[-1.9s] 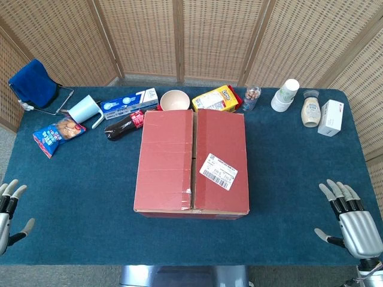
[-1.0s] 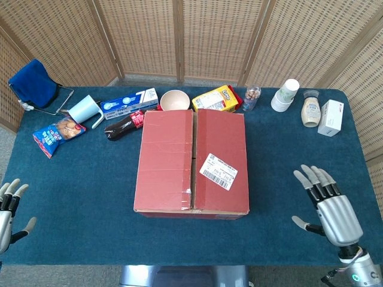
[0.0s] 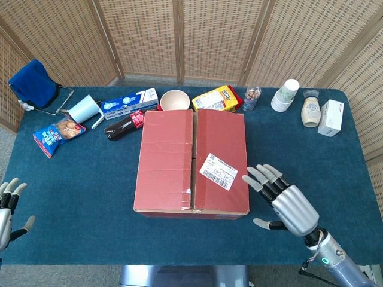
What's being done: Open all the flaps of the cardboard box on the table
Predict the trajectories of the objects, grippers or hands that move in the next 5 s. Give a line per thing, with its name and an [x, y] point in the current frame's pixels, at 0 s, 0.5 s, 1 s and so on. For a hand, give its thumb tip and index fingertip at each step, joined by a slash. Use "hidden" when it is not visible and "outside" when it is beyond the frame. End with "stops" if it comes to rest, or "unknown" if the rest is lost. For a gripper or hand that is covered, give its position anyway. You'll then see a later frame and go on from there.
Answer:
red cardboard box: [191, 164] [191, 164] [191, 164] [191, 164] [191, 164] [191, 164] [191, 163] [191, 161] [194, 161] [202, 160] [208, 160]
right robot hand: [254, 220]/[244, 177] [241, 220]/[226, 178] [222, 222]/[206, 181] [209, 222]/[190, 182] [205, 215]/[186, 176] [200, 211]/[183, 174] [214, 209]/[190, 174] [224, 197]/[205, 169] [236, 195]/[218, 166] [252, 192]/[227, 160] [266, 191]/[236, 160]

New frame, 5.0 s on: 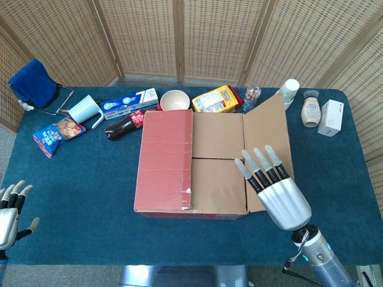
left robot hand: [38, 218]/[32, 186] [38, 218]/[32, 186] [40, 215]/[34, 182] [49, 198]/[46, 164] [78, 175]/[83, 143] [133, 176]/[151, 152] [171, 192]/[191, 163] [193, 199]/[214, 173] [198, 199]/[218, 174] [204, 202]/[223, 177] [209, 210]/[227, 186]
right robot hand: [266, 191]/[236, 160] [268, 194]/[240, 160] [271, 195]/[251, 158] [281, 194]/[276, 155] [299, 199]/[304, 156] [311, 205]/[324, 161] [315, 204]/[330, 160] [314, 204]/[329, 160] stops

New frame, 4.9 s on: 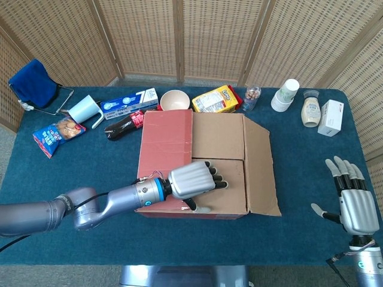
red cardboard box: [205, 165] [205, 165] [205, 164] [205, 163] [205, 162] [201, 161] [189, 160] [181, 163] stops
left robot hand: [209, 210]/[227, 185] [208, 211]/[225, 188] [205, 210]/[219, 188] [197, 210]/[210, 187] [183, 208]/[194, 184] [162, 203]/[171, 178] [139, 199]/[143, 175] [116, 191]/[114, 173] [109, 184]/[105, 166] [102, 180]/[99, 163] [97, 180]/[94, 163]
right robot hand: [312, 204]/[327, 160] [311, 205]/[326, 161] [311, 206]/[325, 161] [309, 206]/[322, 162] [305, 207]/[317, 163] [302, 208]/[313, 164] [300, 210]/[310, 165] [299, 210]/[307, 166] stops

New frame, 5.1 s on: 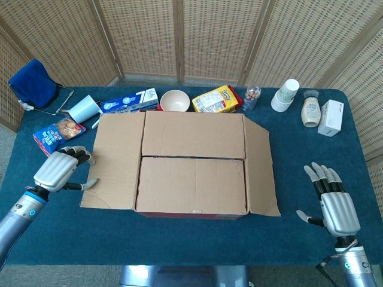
left robot hand: [96, 180]/[93, 163] [84, 173]/[81, 150] [69, 174]/[67, 147] [51, 184]/[48, 158] [44, 191]/[40, 165] [42, 189]/[38, 164] stops
right robot hand: [297, 211]/[305, 167] [306, 200]/[315, 153] [284, 185]/[285, 136] [263, 182]/[254, 135] [247, 179]/[235, 134] [240, 174]/[229, 129] [227, 167]/[216, 124] [217, 159]/[206, 119] [215, 152]/[204, 112] [217, 133]/[211, 105] [227, 105]/[228, 92]

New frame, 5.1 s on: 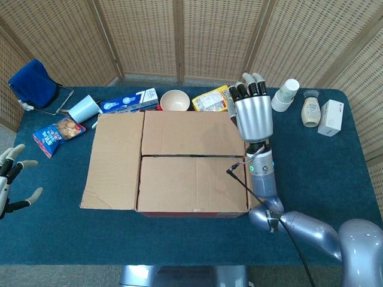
red cardboard box: [181, 164] [181, 164] [181, 164] [181, 164] [181, 164] [181, 164] [181, 161] [181, 155] [181, 151] [181, 151] [181, 155]
right robot hand: [229, 100]/[231, 88] [211, 123]/[200, 88] [204, 158]/[184, 118] [205, 155]/[186, 116] [202, 142]/[191, 113] [206, 127]/[199, 101] [213, 110]/[207, 81] [221, 97]/[215, 59] [224, 89]/[217, 49] [221, 87]/[214, 49] [219, 88]/[209, 51]

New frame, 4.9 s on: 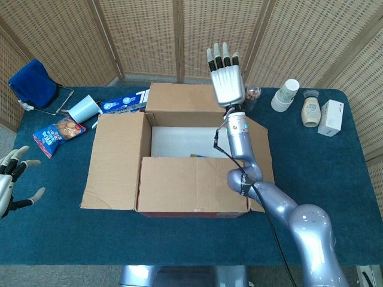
left robot hand: [44, 188]/[40, 162] [51, 191]/[48, 164] [57, 194]/[56, 166] [73, 185]/[76, 156] [98, 176]/[106, 148] [128, 167]/[137, 143] [148, 159]/[156, 137] [160, 154]/[168, 132] [171, 153]/[178, 131] [177, 157]/[184, 133] [185, 165]/[189, 143]
right robot hand: [218, 87]/[209, 50] [224, 96]/[211, 56] [258, 116]/[247, 70] [287, 146]/[291, 98] [307, 172]/[314, 127] [322, 194]/[335, 150] [326, 202]/[340, 158] [326, 202]/[341, 158] [315, 208]/[323, 166] [312, 209]/[323, 167] [312, 209]/[323, 167]

